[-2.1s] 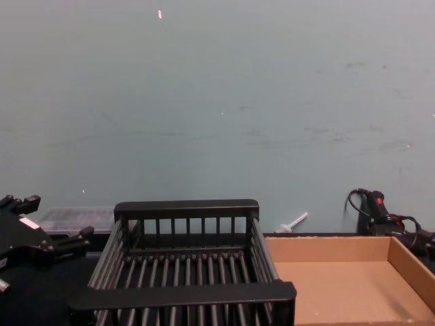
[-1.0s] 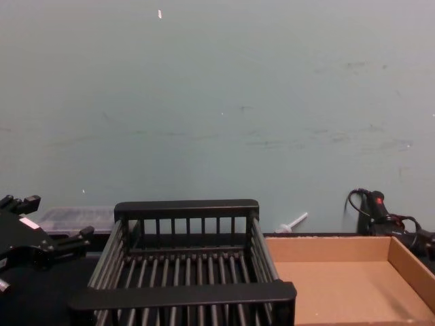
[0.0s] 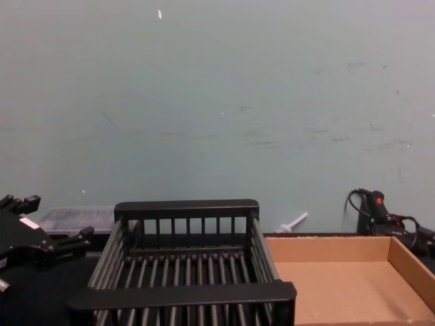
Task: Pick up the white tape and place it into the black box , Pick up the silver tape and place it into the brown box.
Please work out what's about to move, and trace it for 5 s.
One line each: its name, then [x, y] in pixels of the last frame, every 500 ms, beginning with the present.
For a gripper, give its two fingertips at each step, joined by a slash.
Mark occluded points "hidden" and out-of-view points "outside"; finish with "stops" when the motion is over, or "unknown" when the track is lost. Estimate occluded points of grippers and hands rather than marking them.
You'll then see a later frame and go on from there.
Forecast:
right gripper: [420, 234]/[434, 198] [432, 255]/[434, 219] [412, 284]/[434, 247] outside outside outside outside outside outside outside outside

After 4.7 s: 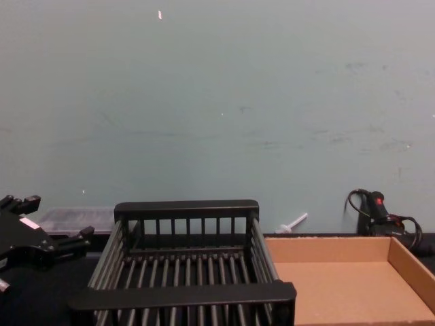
white tape roll: hidden hidden hidden [413, 318] [402, 275] [358, 220] [295, 199] [237, 199] [207, 221] [213, 244] [221, 278]
right gripper: outside outside outside outside [417, 221]/[426, 213] [378, 196]/[387, 188] [314, 176]/[322, 169] [256, 177]/[263, 171] [225, 198]/[232, 192] [223, 198]/[235, 190] [213, 205]/[243, 184]

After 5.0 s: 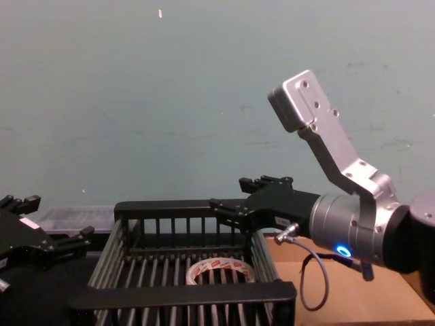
right gripper: [213, 205]/[243, 184] [209, 209]/[247, 182] [214, 207]/[258, 176] [251, 197]/[296, 170] [289, 251]/[334, 225] [326, 305]/[373, 279] [350, 325]/[398, 320] outside outside outside outside

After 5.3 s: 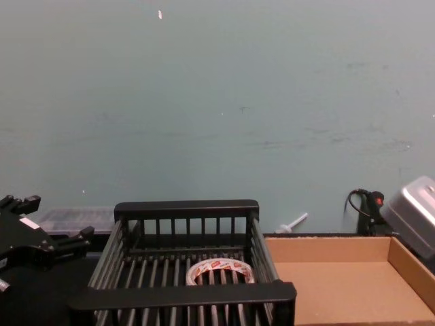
silver tape roll: hidden hidden hidden [363, 302] [368, 250] [360, 243] [348, 249] [341, 257] [341, 266] [341, 275] [341, 279]
right gripper: outside outside outside [367, 280]/[379, 271] [375, 232]/[386, 224] [367, 226]/[378, 220] [354, 234]/[365, 229] [343, 240]/[359, 233] [337, 241]/[365, 231] [330, 243]/[371, 228] [339, 232]/[387, 213]

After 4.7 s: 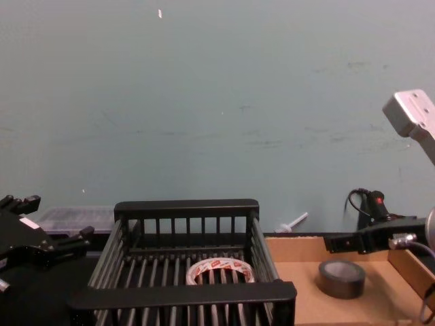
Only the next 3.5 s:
right gripper: [328, 244]/[374, 228] [346, 223]/[395, 203] [363, 219]/[415, 190] [371, 230]/[425, 191] stops

